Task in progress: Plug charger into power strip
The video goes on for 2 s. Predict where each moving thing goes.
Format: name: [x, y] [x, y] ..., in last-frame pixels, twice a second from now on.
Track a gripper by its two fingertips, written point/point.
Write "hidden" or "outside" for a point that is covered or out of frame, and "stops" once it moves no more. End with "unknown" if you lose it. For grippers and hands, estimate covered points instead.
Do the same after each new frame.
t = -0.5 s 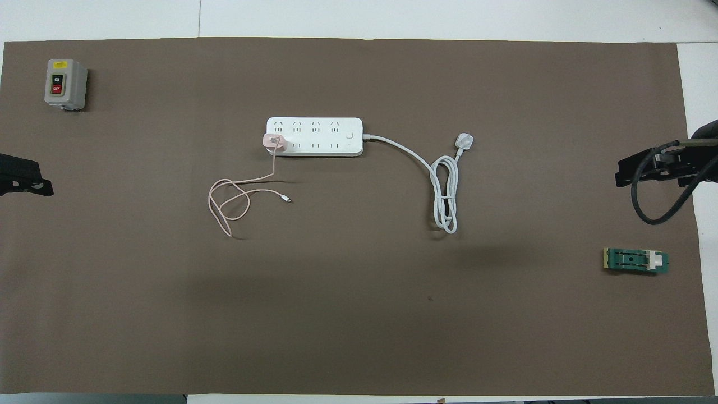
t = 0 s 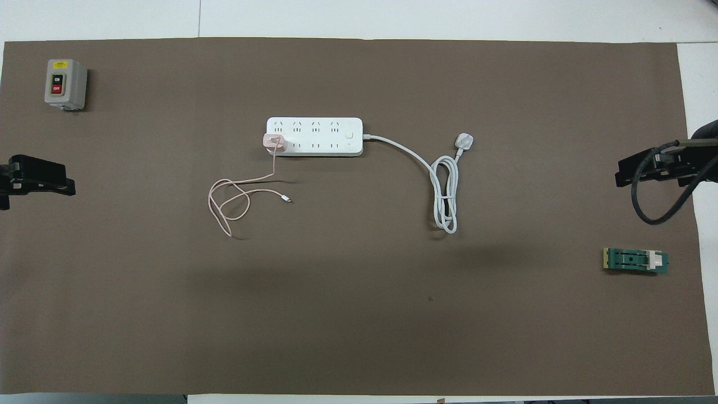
robot's left gripper: [67, 188]/[5, 202] [87, 188]/[27, 194] [100, 190]/[42, 192] [108, 194]/[50, 192] [114, 199]/[57, 197]

